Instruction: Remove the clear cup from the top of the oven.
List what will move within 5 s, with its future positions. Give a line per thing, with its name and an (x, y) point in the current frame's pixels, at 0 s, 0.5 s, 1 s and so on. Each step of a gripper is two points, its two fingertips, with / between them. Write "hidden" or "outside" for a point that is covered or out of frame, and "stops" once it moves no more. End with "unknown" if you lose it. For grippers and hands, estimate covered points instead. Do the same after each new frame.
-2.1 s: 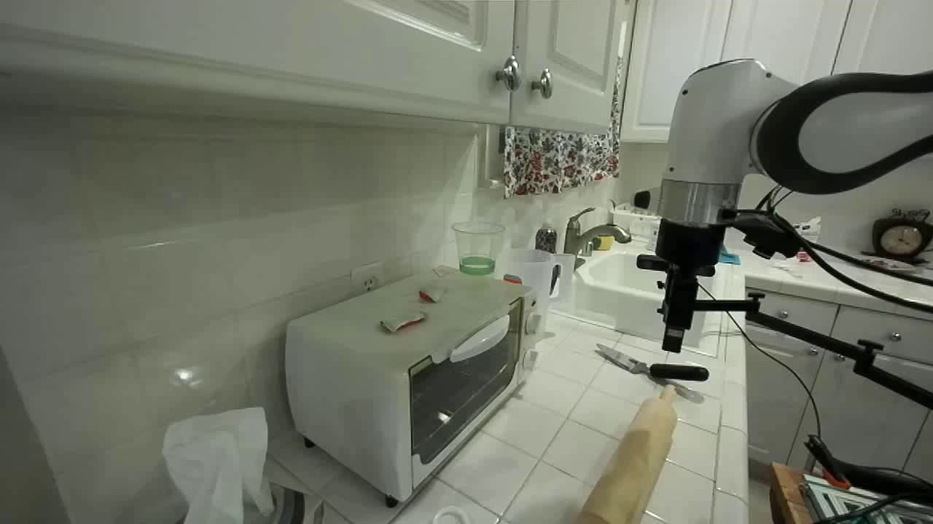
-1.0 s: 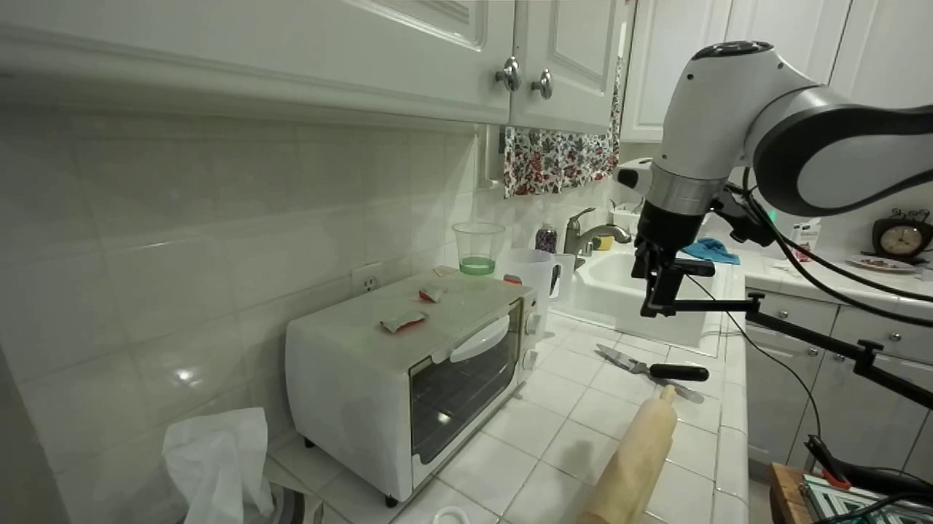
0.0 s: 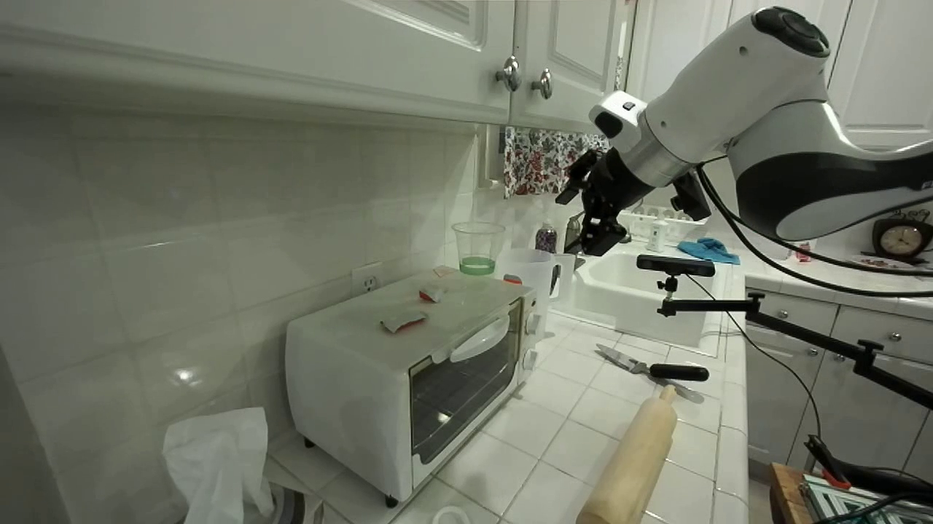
gripper: (559, 202)/(568, 249) (556, 201)/(566, 248) (533, 205)/(549, 258) (526, 211)/(547, 264) (527, 207)/(549, 256) (519, 192)/(537, 240) (501, 196)/(516, 245) (487, 208)/(498, 249) (482, 219)/(489, 245) stops

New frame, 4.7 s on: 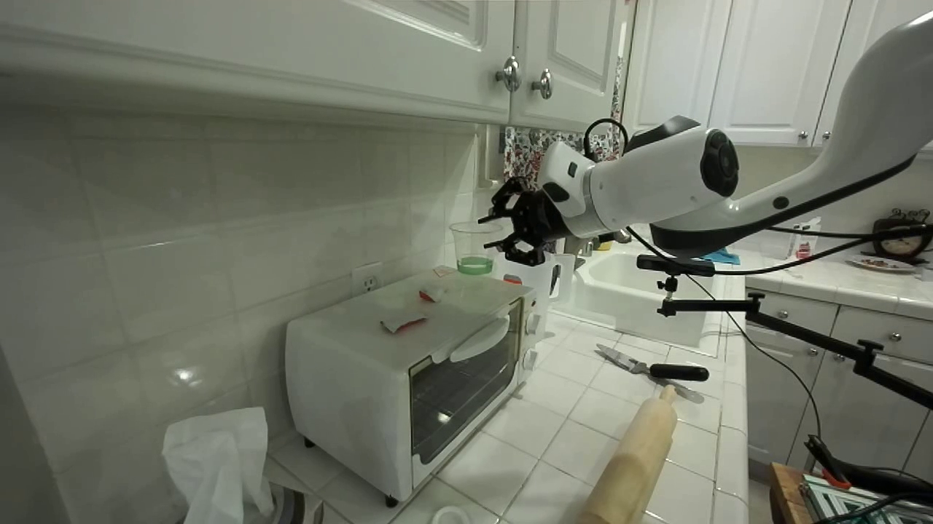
clear plastic cup with green band: (475, 250) (473, 249) (470, 248) (468, 247) (466, 242) (482, 226) (491, 229) (502, 238) (516, 240) (536, 255) (563, 291)
gripper: (480, 223)/(486, 245) (478, 223)/(484, 246) (477, 232)/(479, 238) (478, 233)/(479, 235) (475, 223)/(476, 225) (489, 196)/(490, 198) (498, 195)/(499, 198) (512, 225)/(513, 227) (534, 203)/(535, 206) (538, 202)/(539, 205) (563, 251)/(564, 254)

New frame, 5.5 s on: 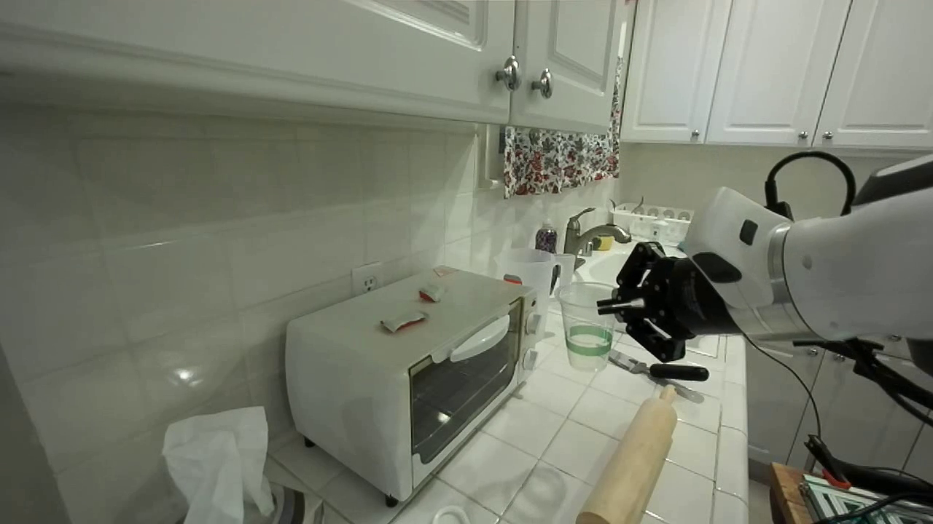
clear plastic cup with green band: (588, 325) (590, 332) (592, 339) (594, 347) (586, 360) (585, 374) stops
gripper: (601, 304)/(601, 307) (624, 327)/(624, 330) (619, 327)/(619, 329) (608, 334)/(608, 337) (597, 349)/(597, 352) (593, 365)/(593, 368) (592, 369)/(593, 380) (588, 357)/(593, 401) (584, 339)/(591, 400) (609, 328)/(617, 387) (653, 310)/(660, 364)

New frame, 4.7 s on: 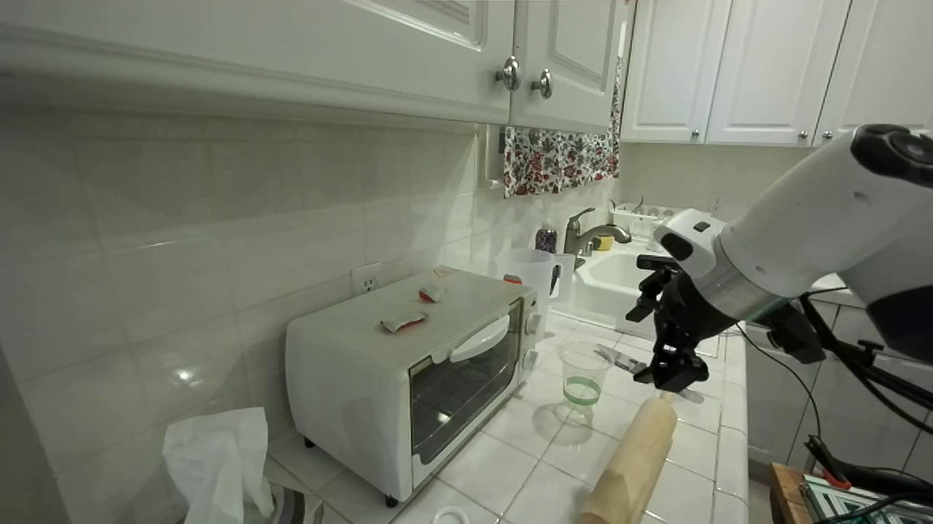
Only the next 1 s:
gripper: (628, 320)/(636, 377) (670, 297)/(674, 347) (689, 273)/(686, 313)

